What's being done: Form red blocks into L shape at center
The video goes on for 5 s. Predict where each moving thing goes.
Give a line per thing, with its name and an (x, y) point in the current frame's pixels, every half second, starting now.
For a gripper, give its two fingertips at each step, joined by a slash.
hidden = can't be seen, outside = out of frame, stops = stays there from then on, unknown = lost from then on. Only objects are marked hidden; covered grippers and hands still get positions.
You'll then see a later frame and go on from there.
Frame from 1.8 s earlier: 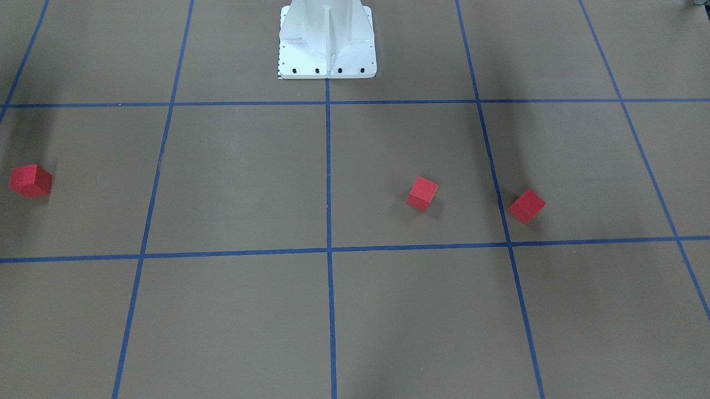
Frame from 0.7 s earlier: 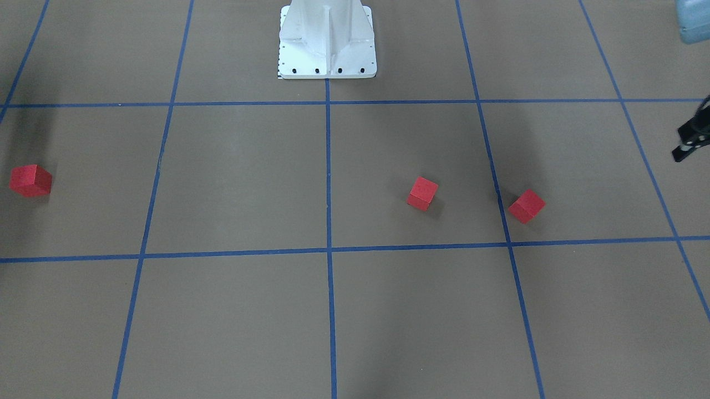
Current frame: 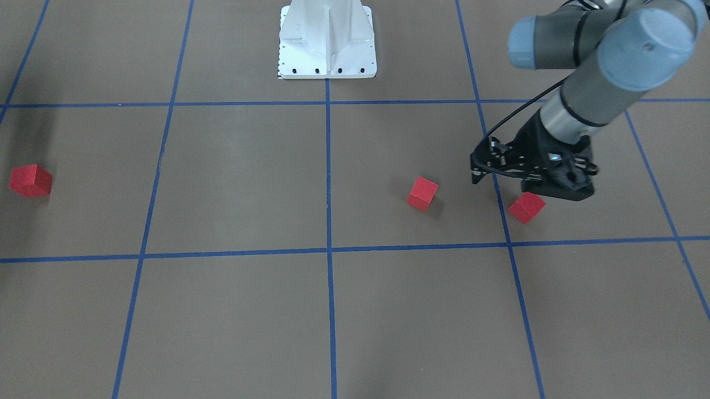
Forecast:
red cube: (423, 194) (423, 194) (423, 194) (423, 194) (423, 194) (403, 199) (374, 206) (349, 213) (339, 217) (331, 218) (330, 215)
robot's left gripper: (510, 190)/(466, 181) (458, 201)/(419, 189) (452, 201)/(414, 190) (439, 194)/(403, 182) (438, 200)/(402, 187) (427, 196)/(404, 192) (395, 195)/(373, 195) (355, 217)/(331, 218) (343, 221)/(320, 221) (342, 219)/(319, 219) (339, 214)/(316, 214)

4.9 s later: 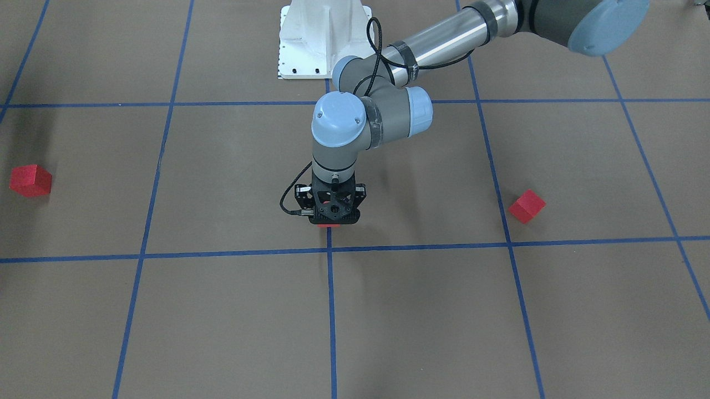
red cube: (31, 181) (31, 181) (31, 181) (31, 181) (31, 181) (31, 181) (31, 181) (31, 181) (32, 181) (41, 187) (50, 193)
robot's left gripper: (339, 215)/(316, 215) (340, 216)/(317, 216) (345, 220)/(316, 220) (345, 224)/(308, 223) (382, 241)/(339, 244) (469, 245)/(422, 249) (507, 245)/(461, 248) stops
robot's right gripper: outside outside outside outside outside outside (30, 175)/outside (45, 173)/(2, 180) (47, 174)/(5, 182) (44, 175)/(2, 183) (47, 182)/(22, 188)

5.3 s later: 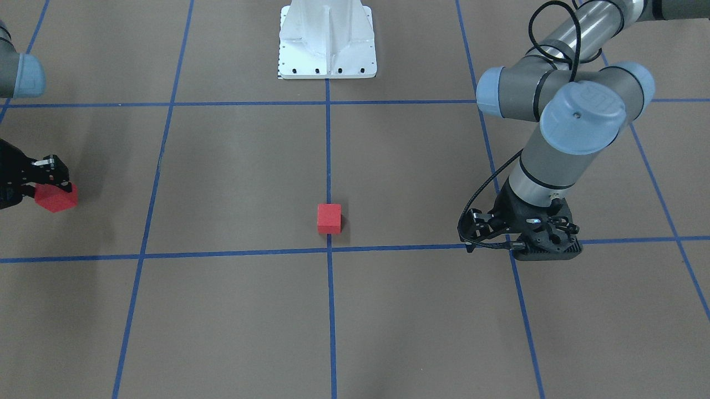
red cube: (55, 196) (154, 178) (253, 161) (316, 157) (336, 170) (336, 181) (332, 186) (329, 191) stops
robot's left gripper: (517, 247)/(470, 249) (592, 252)/(543, 247) (640, 247)/(591, 241) stops
robot's right gripper: (68, 189)/(43, 197) (151, 187)/(123, 196) (278, 153)/(252, 158) (327, 148)/(304, 152) (349, 169)/(326, 171) (347, 183)/(324, 183) (338, 189)/(315, 188) (338, 190)/(316, 189) (339, 191)/(317, 191) stops

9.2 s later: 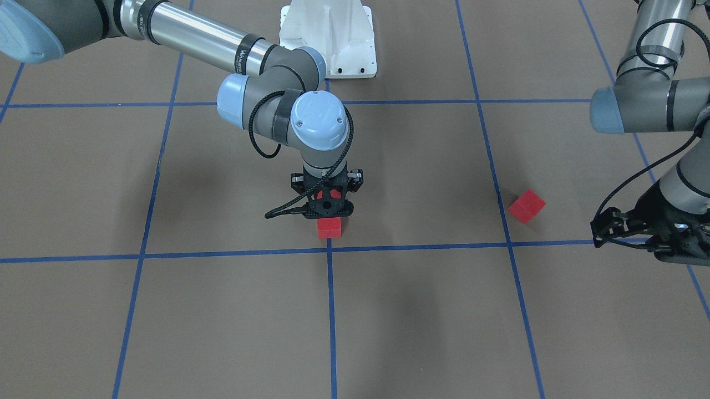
robot's left gripper: (646, 248)/(597, 243) (646, 248)/(597, 243) (646, 248)/(597, 243) (646, 248)/(597, 243) (647, 248)/(598, 243) (647, 248)/(598, 243) (647, 248)/(598, 243) (647, 248)/(599, 243) (647, 248)/(598, 244) (634, 240)/(588, 242) (574, 211)/(536, 220)
robot's right gripper: (341, 196)/(318, 198) (340, 197)/(317, 199) (339, 198)/(316, 199) (338, 198)/(316, 200) (338, 198)/(316, 200) (338, 199)/(316, 201) (340, 200)/(315, 201) (342, 199)/(316, 201) (349, 192)/(308, 195) (315, 193)/(267, 195) (255, 204)/(205, 208)

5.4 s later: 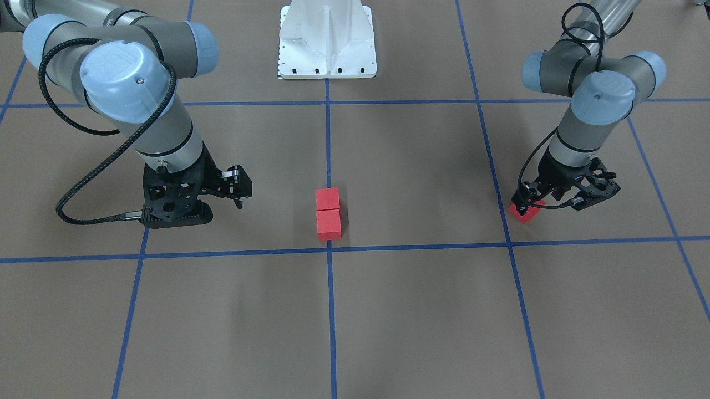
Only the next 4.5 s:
robot's left gripper: (554, 200)/(521, 213) (547, 198)/(516, 213) (544, 198)/(513, 212) (539, 201)/(509, 216) (540, 203)/(514, 216) (539, 204)/(517, 216) (540, 205)/(518, 216) (540, 207)/(521, 217) (546, 214)/(529, 226) (511, 210)/(495, 228)
robot's right gripper: (239, 205)/(189, 209) (237, 205)/(187, 210) (233, 206)/(184, 211) (233, 206)/(184, 210) (234, 206)/(184, 210) (235, 205)/(186, 209) (234, 205)/(185, 209) (234, 205)/(184, 209) (231, 205)/(182, 209) (221, 205)/(173, 211)

